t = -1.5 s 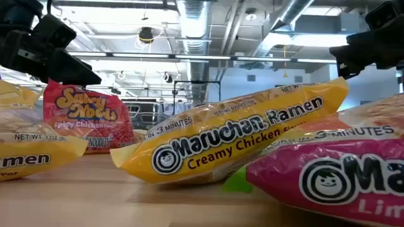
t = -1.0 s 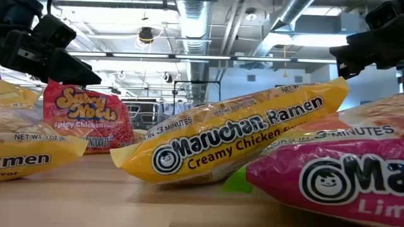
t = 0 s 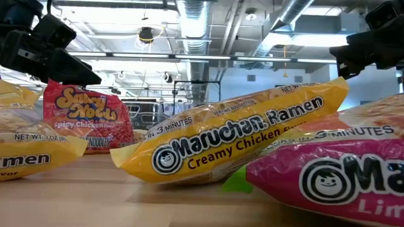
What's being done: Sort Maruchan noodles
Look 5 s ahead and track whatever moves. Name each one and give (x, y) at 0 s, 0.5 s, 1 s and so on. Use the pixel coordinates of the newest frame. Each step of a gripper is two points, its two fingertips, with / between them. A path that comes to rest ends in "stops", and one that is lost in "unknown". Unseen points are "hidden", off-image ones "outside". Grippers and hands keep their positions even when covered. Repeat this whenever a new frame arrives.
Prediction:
robot's left gripper: (99, 80)/(99, 80) (101, 81)/(101, 81) (101, 81)/(101, 81) (101, 81)/(101, 81) (101, 81)/(101, 81) (102, 83)/(99, 79) (109, 80)/(106, 69) (111, 21)/(105, 6) (107, 37)/(105, 25) (97, 68)/(99, 57) (97, 89)/(102, 80)

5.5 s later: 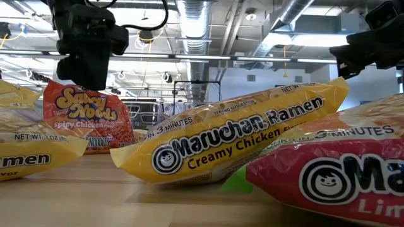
red Saucy Noods packet: (88, 118) (89, 123) (90, 123) (118, 83) (133, 69) (138, 72) (143, 84) (146, 107) (144, 113) (142, 121) (141, 125)
robot's left gripper: (98, 99)/(103, 89) (93, 118)/(99, 112) (98, 114)/(98, 114) (124, 77)/(124, 77) (140, 48)/(140, 48) (139, 60)/(139, 60) (141, 83)/(141, 83) (148, 103)/(148, 103) (147, 111)/(147, 111) (146, 112)/(145, 113) (146, 105)/(145, 106)

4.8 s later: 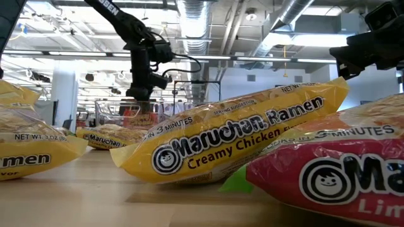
robot's left gripper: (145, 110)/(144, 112) (157, 88)/(157, 89) (184, 56)/(185, 55) (208, 16)/(209, 10) outside outside outside outside outside outside outside
robot's right gripper: (348, 43)/(330, 54) (348, 43)/(330, 54) (345, 40)/(328, 52) (343, 22)/(328, 41) outside outside outside/(358, 4) outside outside outside outside

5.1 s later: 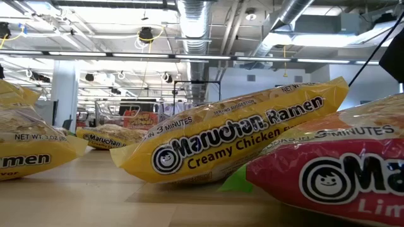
pink and green ramen packet: hidden hidden (385, 68) (342, 59) (290, 61) hidden hidden hidden hidden hidden hidden
robot's left gripper: outside outside outside outside outside outside outside outside (168, 3)/(170, 1) (166, 5)/(167, 2) (159, 9)/(163, 6)
robot's right gripper: outside outside outside (334, 33)/(334, 33) (283, 47)/(283, 47) (266, 63)/(266, 63) (267, 94)/(267, 94) (265, 113)/(265, 113) (258, 112)/(257, 110) (258, 97)/(257, 94) (256, 66)/(257, 64)

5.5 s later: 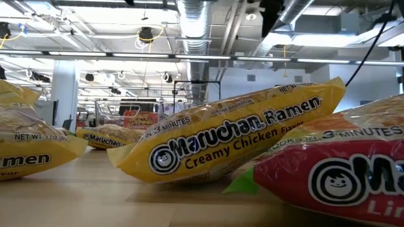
yellow creamy chicken ramen packet: (16, 136) (16, 136) (16, 136) (16, 136) (16, 136) (16, 136) (16, 136) (12, 138) (10, 139) (9, 142) (35, 148)
robot's left gripper: (132, 4)/outside (98, 13)/outside (58, 40)/(64, 22) (26, 61)/(31, 41) (2, 70)/(3, 42) outside outside/(1, 64) outside outside outside (28, 119)/(28, 119)
robot's right gripper: (263, 37)/(264, 37) (264, 32)/(266, 32) (259, 25)/(261, 26) (256, 15)/(257, 18) (254, 2)/(257, 8) outside stops

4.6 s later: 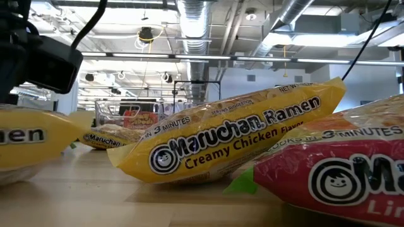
yellow creamy chicken ramen packet: (9, 143) (42, 141) (75, 112) (83, 106) (75, 109) (70, 111) (65, 113) (64, 112) (76, 112) (85, 112) (83, 113)
yellow creamy chicken ramen packet: (228, 132) (230, 133) (237, 137) stops
pink and green ramen packet: (364, 165) (362, 165) (353, 162) stops
robot's left gripper: outside (52, 110)/(52, 110) (106, 62)/(106, 61) (113, 51)/(113, 51) (112, 60)/(112, 60) (110, 61)/(110, 61) (105, 65)/(105, 65) (105, 63)/(105, 63) (125, 59)/(125, 59) (127, 63)/(127, 63) (129, 63)/(129, 63)
robot's right gripper: outside outside outside/(256, 3) (255, 7)/(256, 15) (267, 4)/(266, 16) outside outside outside/(209, 11) outside/(184, 22) (153, 25)/(160, 51) (149, 47)/(158, 70)

